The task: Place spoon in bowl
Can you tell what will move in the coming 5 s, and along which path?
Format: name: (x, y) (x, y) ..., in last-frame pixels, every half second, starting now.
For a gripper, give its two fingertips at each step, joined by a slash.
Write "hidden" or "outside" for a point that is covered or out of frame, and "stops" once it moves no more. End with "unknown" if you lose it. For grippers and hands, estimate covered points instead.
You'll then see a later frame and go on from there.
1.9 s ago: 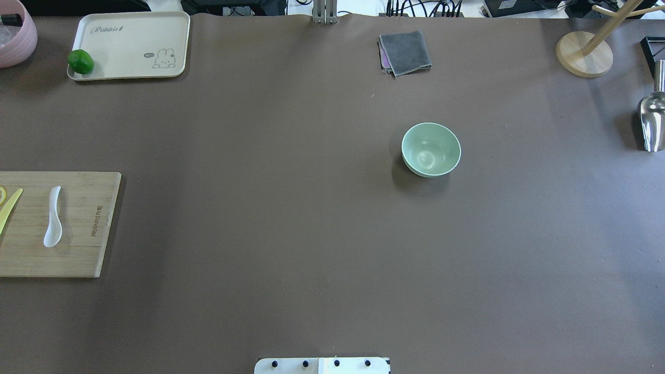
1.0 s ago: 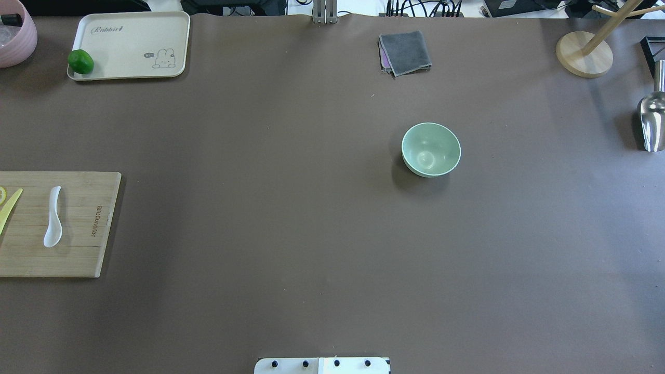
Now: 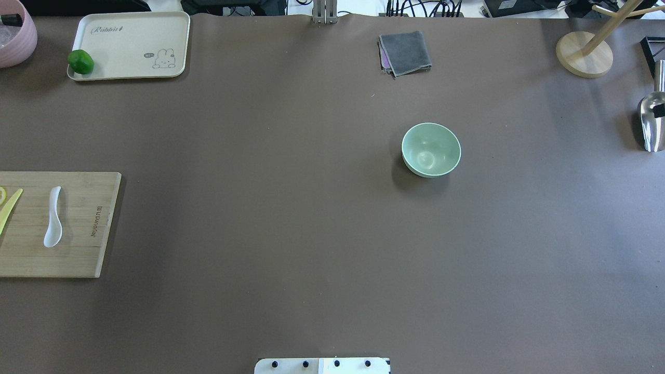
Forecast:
light green bowl: (431, 150) (431, 150) (431, 150) (431, 150) (407, 151) (355, 158) (316, 180) (306, 188) stops
robot's left gripper: outside outside outside outside outside outside outside outside outside/(37, 152) (28, 189)/(64, 181) (46, 209)/(74, 203)
robot's right gripper: (657, 113)/outside (520, 114)/(561, 117) (457, 137)/(495, 145) (443, 159)/(474, 167) (436, 164)/(442, 166) (381, 165)/(383, 166) (333, 193)/(335, 194) (324, 169)/(350, 179) (396, 121)/(437, 128) (497, 99)/(538, 99) (535, 98)/(575, 97)

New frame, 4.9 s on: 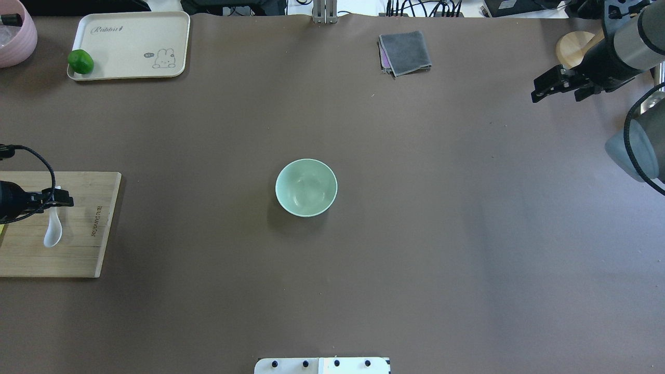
white ceramic spoon: (53, 219) (58, 216) (92, 201) (172, 192) (252, 183) (303, 178) stops
robot's left gripper: (44, 207)/(74, 201) (54, 211)/(64, 208) (94, 189)/(100, 187) (213, 162)/(218, 159) (290, 172)/(296, 168) (288, 174)/(309, 163) (191, 159)/(229, 151) (41, 148)/(81, 154) outside outside outside
robot's right gripper: (533, 98)/(573, 97) (536, 98)/(577, 96) (539, 99)/(579, 97) (559, 109)/(599, 107) (589, 118)/(629, 114) (599, 124)/(639, 121) (652, 139)/outside outside outside stops

